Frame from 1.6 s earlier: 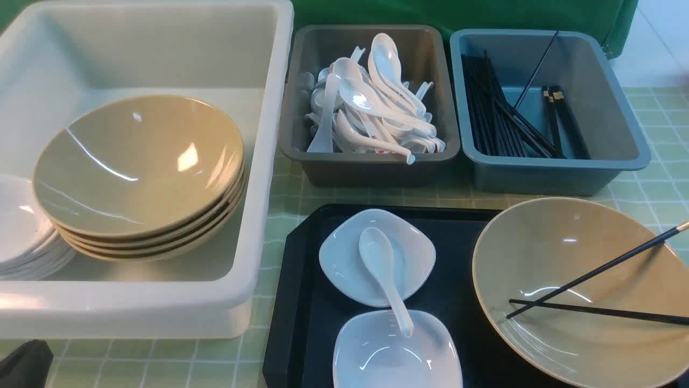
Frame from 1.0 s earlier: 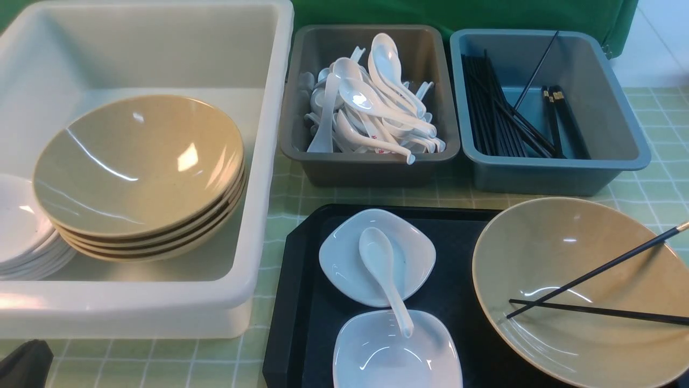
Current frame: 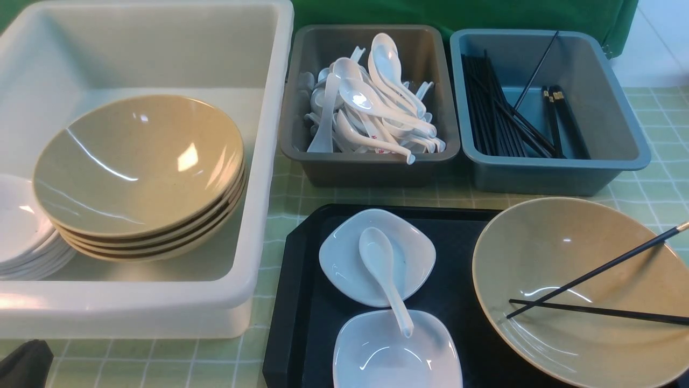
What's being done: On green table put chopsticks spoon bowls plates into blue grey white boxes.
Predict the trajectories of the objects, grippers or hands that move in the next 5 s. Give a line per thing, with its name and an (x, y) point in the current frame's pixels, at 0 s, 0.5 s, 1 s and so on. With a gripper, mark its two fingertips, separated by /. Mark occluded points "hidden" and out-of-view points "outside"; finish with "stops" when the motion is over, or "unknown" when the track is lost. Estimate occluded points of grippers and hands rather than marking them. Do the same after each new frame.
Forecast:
robot's left gripper: (40, 350)/(40, 350) (38, 350)/(38, 350) (18, 309)/(18, 309) outside outside (61, 225)/(61, 225) (159, 257)/(159, 257) (177, 274)/(177, 274) stops
robot's right gripper: outside outside outside outside outside outside (628, 273)/(645, 231) (603, 310)/(609, 252) (605, 296)/(606, 239) (588, 293)/(587, 239) (580, 299)/(577, 245)

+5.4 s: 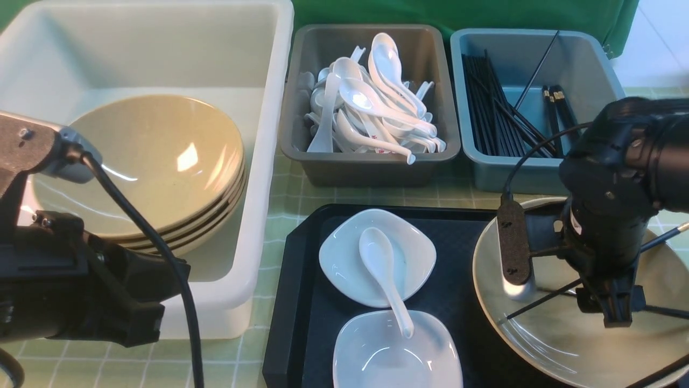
black chopstick: (601, 271) (599, 271) (608, 273) (601, 263) (584, 228) (558, 158) (531, 88) (525, 80) (534, 107) (556, 116) (559, 119)
black chopstick: (622, 304) (618, 296) (615, 283) (601, 267) (584, 231) (560, 161) (535, 90) (529, 81) (537, 109) (559, 117) (559, 120)
robot's left gripper: (178, 274)/(178, 274) (179, 275)/(179, 275) (180, 275)/(180, 275) (180, 275)/(180, 275) (193, 265)/(193, 265) (250, 255)/(250, 255) (258, 245)/(258, 245) (256, 235)/(256, 235) (253, 215)/(253, 215) (266, 278)/(266, 278) (268, 316)/(268, 316)
robot's right gripper: (584, 296)/(579, 242) (583, 297)/(574, 248) (593, 279)/(592, 276) (537, 253)/(537, 250) (553, 217)/(555, 217) (529, 127)/(530, 129) (531, 15)/(531, 18) (536, 74)/(538, 75) (528, 79)/(539, 91) (606, 54)/(630, 59) (598, 18)/(627, 19)

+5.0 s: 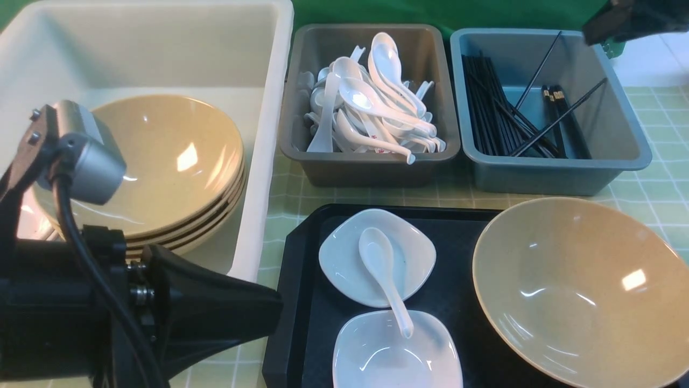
black chopstick: (559, 119) (545, 127) (545, 127) (545, 127) (545, 127) (545, 127) (545, 127) (545, 127) (545, 127) (545, 127) hidden
black chopstick: (559, 120) (547, 127) (547, 127) (547, 127) (547, 127) (547, 127) (547, 127) (547, 127) (547, 127) (547, 127) hidden
white soup spoon: (384, 275) (384, 275) (384, 275) (384, 275) (384, 275) (384, 275) (375, 248) (366, 130) (366, 71) (369, 92) (369, 96)
robot's left gripper: (268, 316)/(268, 316) (232, 294)/(232, 294) (214, 290)/(214, 290) (181, 325)/(181, 325) (124, 361)/(124, 361) (124, 365)/(124, 365) (124, 365)/(124, 365) (124, 361)/(124, 361) (125, 344)/(125, 344) (113, 297)/(113, 298) (180, 215)/(181, 216)
robot's right gripper: (598, 18)/(627, 19) (594, 47)/(621, 47) (638, 150)/(674, 127) (503, 299)/(522, 269) (379, 297)/(411, 278) (369, 309)/(402, 294) (389, 298)/(400, 293) (395, 153)/(407, 150) (373, 99)/(384, 100) (378, 70)/(413, 68) (419, 92)/(456, 73)

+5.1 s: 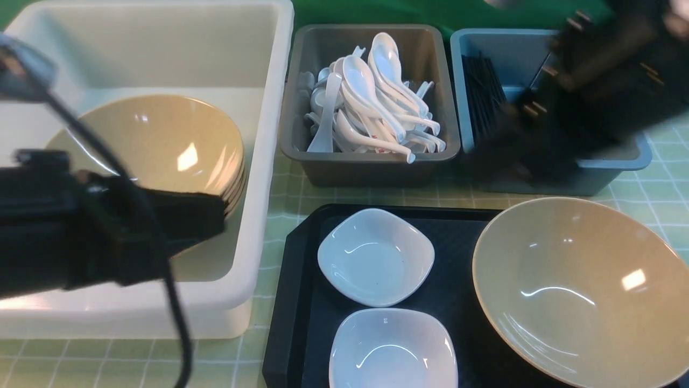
large beige bowl: (588, 293) (588, 293) (588, 293) (586, 301) (581, 320) (495, 102) (116, 99) (93, 101) (134, 154) stops
robot's left gripper: (207, 214)/(213, 216) (370, 239)/(412, 252) (452, 252)/(500, 263) (476, 278)/(496, 284) (505, 274)/(506, 274) (379, 60)/(380, 59) outside/(0, 111) (24, 150)/(25, 149) (61, 180)/(72, 169) (8, 176)/(62, 139) (157, 135)/(212, 134)
robot's right gripper: (462, 126)/(494, 106) (658, 229)/(659, 227) outside outside outside outside (485, 170)/(488, 166) (435, 210)/(437, 205) (435, 210)/(437, 204) (436, 210)/(438, 205) (490, 197)/(494, 194)

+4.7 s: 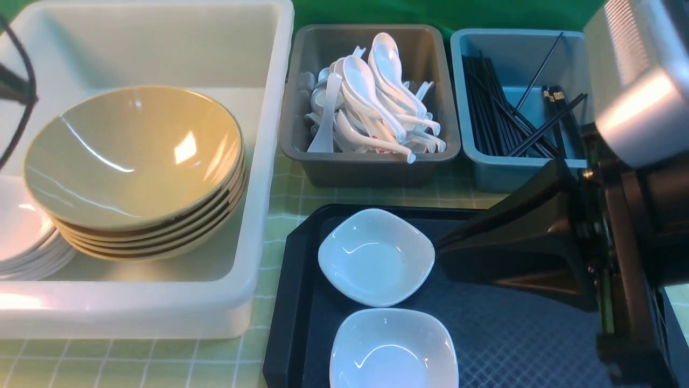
small white dish: (377, 258) (377, 258) (377, 258) (379, 259) (405, 264) (502, 294) (521, 335) stops
small white dish: (393, 359) (393, 359) (393, 359) (393, 359) (393, 359) (393, 359) (393, 359) (393, 359) (393, 359) (386, 357) (350, 326)
robot's left gripper: outside/(41, 93) (239, 214)/(282, 230) (301, 311)/(328, 333) (302, 310)/(324, 329) (298, 307)/(320, 326) (301, 293)/(323, 311) (302, 288)/(326, 306) (324, 268)/(349, 300) (402, 301)/(399, 341) (392, 324)/(389, 349) (392, 296)/(392, 297)
robot's right gripper: (445, 210)/(448, 204) (487, 222)/(494, 221) (446, 231)/(470, 237) (428, 236)/(441, 241) (448, 224)/(452, 225) (570, 283)/(575, 285) (583, 325)/(599, 331) (572, 270)/(608, 259) (612, 322)/(640, 280) (618, 325)/(646, 280) (617, 316)/(647, 272)

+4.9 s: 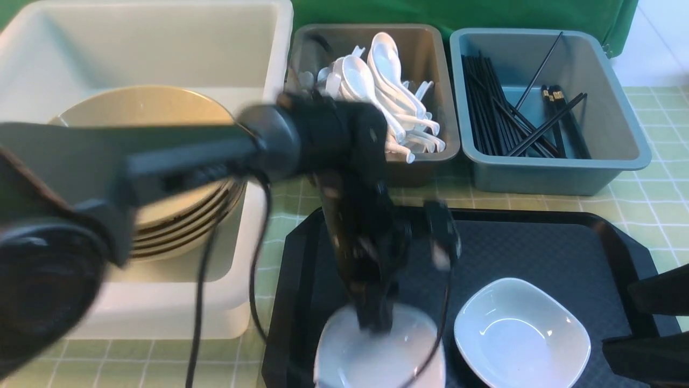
small white dish: (380, 355) (228, 211) (76, 68) hidden hidden (0, 211) stops
robot's left gripper: (381, 334)/(381, 338) (314, 97)/(315, 98) (39, 58)/(40, 56) outside outside outside outside outside (215, 190)/(258, 208) (419, 277)/(452, 301) (471, 289)/(503, 301)
robot's right gripper: (617, 316)/(647, 272) (591, 296)/(614, 244) (506, 226)/(506, 222) (481, 214)/(481, 211) (469, 163)/(470, 159) (455, 171)/(456, 166) (456, 181)/(457, 176) (456, 189)/(458, 183) (560, 180)/(563, 174) (687, 264)/(688, 252) outside

